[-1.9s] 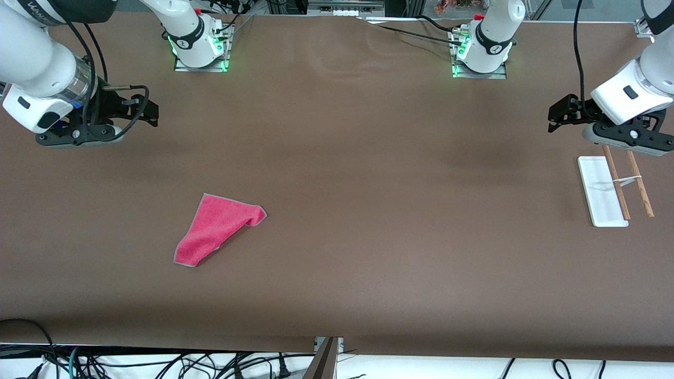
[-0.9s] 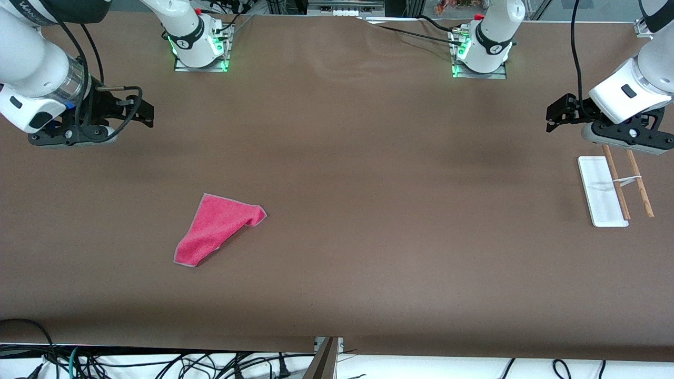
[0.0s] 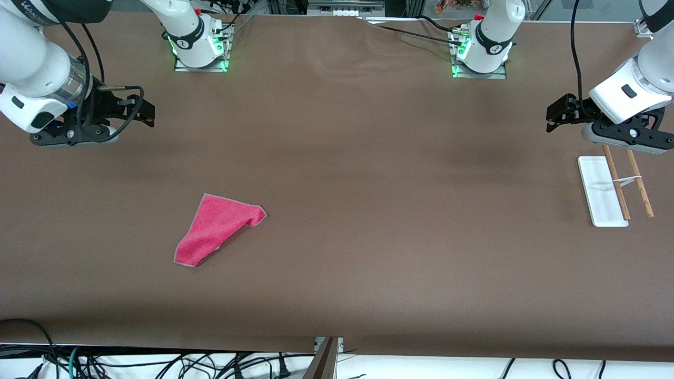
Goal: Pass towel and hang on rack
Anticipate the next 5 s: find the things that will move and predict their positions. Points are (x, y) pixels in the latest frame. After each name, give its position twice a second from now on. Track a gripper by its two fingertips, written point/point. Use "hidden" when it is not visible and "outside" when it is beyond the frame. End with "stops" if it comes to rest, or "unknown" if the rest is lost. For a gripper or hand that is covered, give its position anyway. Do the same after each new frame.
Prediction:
pink and grey towel: (216, 225) (216, 225) (216, 225) (216, 225) (216, 225) (216, 225) (216, 225) (216, 225) (216, 225) (217, 225) (235, 204)
robot's left gripper: (549, 128)/(592, 137) (553, 129)/(596, 137) (553, 129)/(596, 137) (555, 129)/(597, 138) (554, 127)/(595, 135) (556, 125)/(596, 133) (533, 122)/(573, 133) stops
robot's right gripper: (110, 127)/(151, 123) (111, 127)/(152, 123) (110, 128)/(151, 122) (122, 163)/(160, 153) (155, 220)/(186, 209) (165, 237)/(192, 225) (160, 253)/(187, 239) (166, 260)/(191, 248) (173, 261)/(188, 254) (182, 258)/(183, 257) (187, 239)/(187, 239)

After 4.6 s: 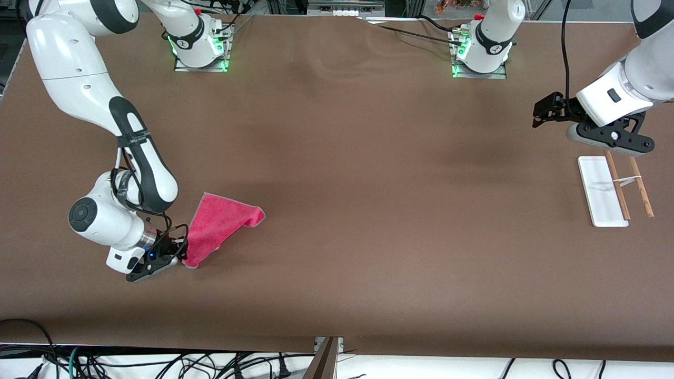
pink and grey towel: (217, 225) (238, 200) (260, 174) (292, 157) (337, 127) (369, 108) (406, 103) (415, 101) stops
robot's left gripper: (535, 124)/(575, 134) (536, 124)/(575, 134) (536, 124)/(575, 134) (537, 124)/(576, 135) (524, 124)/(560, 135) (508, 135)/(530, 158) (494, 146)/(503, 177) (480, 145)/(482, 177) (469, 137)/(471, 168) (456, 138)/(453, 169) (441, 135)/(437, 166)
robot's right gripper: (183, 257)/(184, 257) (190, 232)/(190, 231) (222, 172)/(223, 172) (278, 129)/(279, 128) (333, 90)/(334, 89) (373, 69)/(374, 69) (418, 63)/(418, 62) (427, 64)/(428, 64) stops

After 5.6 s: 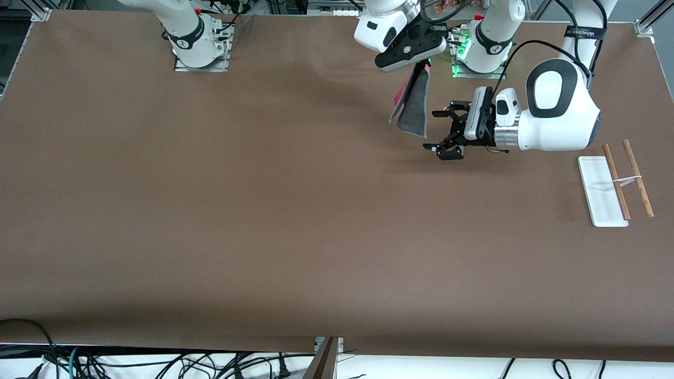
pink and grey towel: (413, 102) (417, 101) (415, 99) (416, 127) (418, 156) (462, 153) (537, 176) (598, 176) (618, 173) (623, 168) (624, 170)
robot's left gripper: (433, 116)/(425, 146) (425, 113)/(417, 140) (418, 123)/(416, 128) (417, 125)/(417, 126) (423, 128)/(423, 129) (474, 139)/(474, 139) (571, 158)/(571, 159) (654, 156)/(654, 157) outside (669, 163)/(670, 164) outside
robot's right gripper: (427, 64)/(428, 64) (427, 64)/(428, 64) (427, 64)/(428, 64) (426, 66)/(429, 64) (378, 88)/(411, 78) (224, 92)/(264, 82) (108, 115)/(152, 108) (100, 116)/(144, 109) (90, 121)/(134, 115) (91, 123)/(134, 119) (99, 129)/(141, 124)

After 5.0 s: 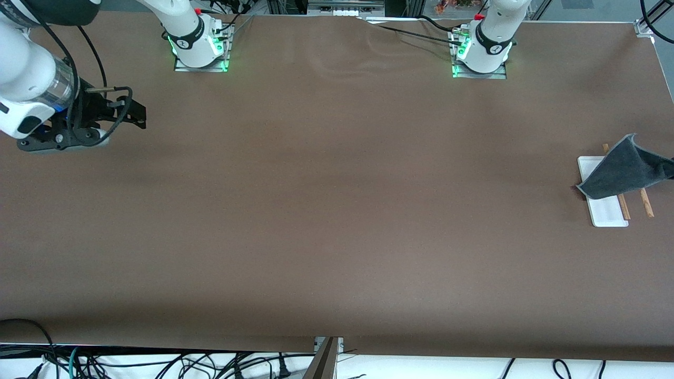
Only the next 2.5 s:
robot's left gripper: outside outside (673, 147)/outside (628, 155)/(659, 177) (570, 147)/(607, 161) (546, 140)/(585, 144)

